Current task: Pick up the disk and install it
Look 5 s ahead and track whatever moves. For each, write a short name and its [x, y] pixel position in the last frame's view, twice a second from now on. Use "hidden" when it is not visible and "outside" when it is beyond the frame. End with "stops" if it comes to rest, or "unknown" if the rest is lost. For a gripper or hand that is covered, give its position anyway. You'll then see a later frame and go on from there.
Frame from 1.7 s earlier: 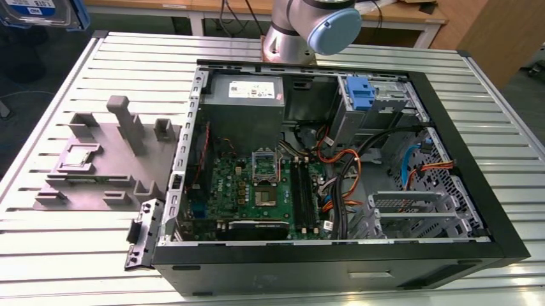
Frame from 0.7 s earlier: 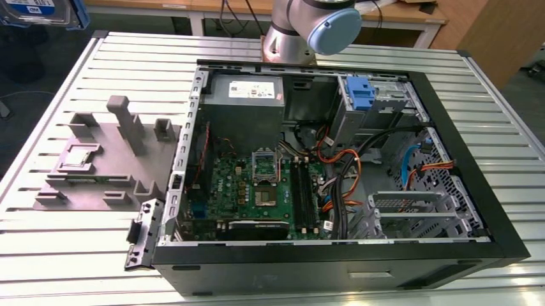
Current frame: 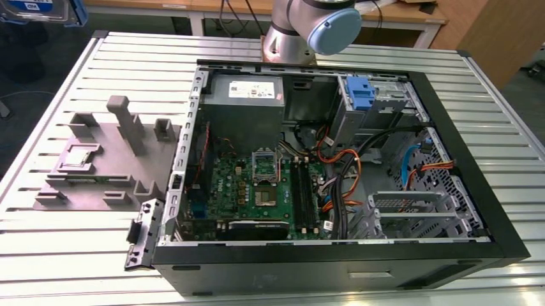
hard drive in blue caddy: [41, 11] [41, 10] [41, 10] [41, 10] [43, 11] [44, 11] [48, 13] [52, 15] [56, 18] [62, 21] [71, 22]

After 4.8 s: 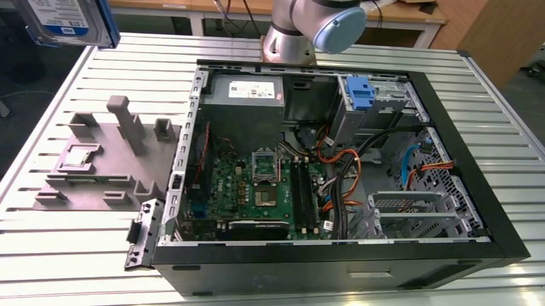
hard drive in blue caddy: [67, 21] [77, 22] [77, 25] [77, 26] [77, 26] [80, 27] [84, 27] [88, 28] [93, 28] [97, 29] [97, 29]

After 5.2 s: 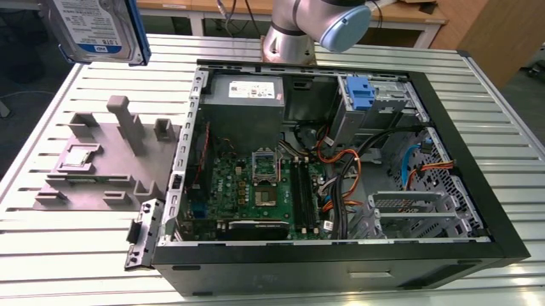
hard drive in blue caddy: [97, 29] [98, 29] [100, 29] [103, 29] [105, 29] [108, 30] [111, 30] [112, 30] stops

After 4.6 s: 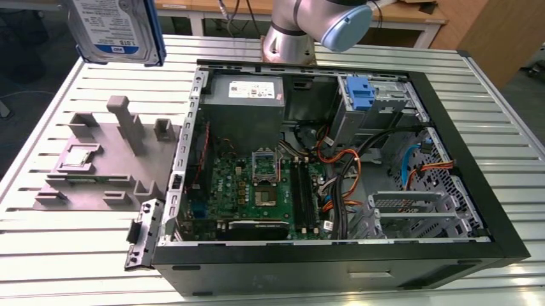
hard drive in blue caddy: [115, 30] [116, 30] [117, 30] [118, 30] [120, 30] [121, 30] [122, 30] [124, 30] [126, 30] [128, 30] [130, 30]

